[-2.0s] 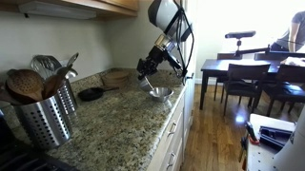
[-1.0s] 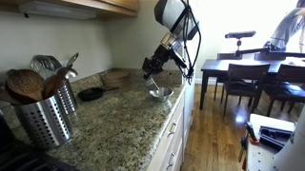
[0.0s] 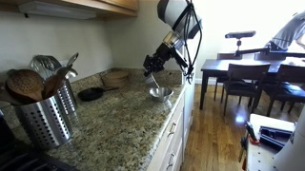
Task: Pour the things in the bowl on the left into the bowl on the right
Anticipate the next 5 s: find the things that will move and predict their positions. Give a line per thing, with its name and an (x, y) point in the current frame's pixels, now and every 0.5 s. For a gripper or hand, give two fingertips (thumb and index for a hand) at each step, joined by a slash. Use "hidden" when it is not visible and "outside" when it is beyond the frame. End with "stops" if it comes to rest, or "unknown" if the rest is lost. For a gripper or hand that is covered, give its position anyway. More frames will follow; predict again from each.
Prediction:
hand on the left: outside outside outside (301, 46)/(303, 48) (281, 49)/(280, 52) (277, 49)/(275, 52) stops

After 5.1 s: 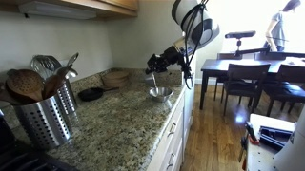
hand on the left: (276, 49)/(275, 52) (276, 49)/(275, 52) (276, 49)/(275, 52) (275, 49)/(274, 52) (275, 49)/(274, 52) (274, 49)/(274, 52) (278, 49)/(278, 52) (286, 49)/(286, 52) (286, 50)/(286, 52) (286, 50)/(285, 52) (283, 50)/(281, 52)
gripper: (147, 75)/(146, 74) (148, 74)/(148, 73) (149, 72)/(148, 72) (149, 72)/(148, 72) (148, 72)/(148, 71) (148, 72)/(147, 71) (148, 73)/(148, 72) (150, 75)/(149, 74) (149, 76)/(148, 76) (146, 77)/(145, 77) (146, 81)/(145, 81)

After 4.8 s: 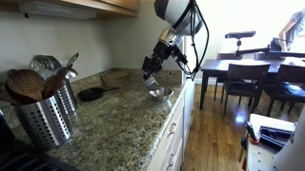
steel bowl: (151, 84) (150, 84) (149, 86) (148, 87) (147, 85) (145, 88) (144, 90) (142, 92) (141, 96) (141, 99) (140, 101)
hand on the left: (286, 50)/(285, 52) (274, 47)/(273, 50) (267, 46)/(266, 49) stops
hand on the right: outside outside (291, 36)/(290, 38) (290, 36)/(288, 39) (287, 37)/(286, 39) (287, 29)/(284, 31) (286, 22)/(282, 24) (285, 15)/(280, 17) (286, 17)/(280, 18) stops
gripper: (145, 80)/(145, 80) (145, 81)/(144, 81) (141, 84)/(140, 84) (141, 85)/(141, 85) (138, 84)/(138, 85) (136, 88)/(135, 89) (136, 91)/(135, 91) (135, 94)/(135, 95) (133, 98)/(133, 99) (133, 102)/(132, 103) (132, 105)/(132, 105)

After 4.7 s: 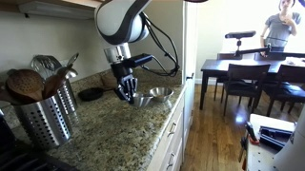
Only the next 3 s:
steel bowl: (141, 100) (140, 101) (139, 103) (140, 106) (140, 109) stops
gripper: (132, 103)/(132, 104) (132, 105)/(131, 106) (131, 108)/(130, 109) (132, 111)/(132, 112) (133, 111)/(132, 112) (135, 108)/(130, 114) (135, 102)/(125, 113)

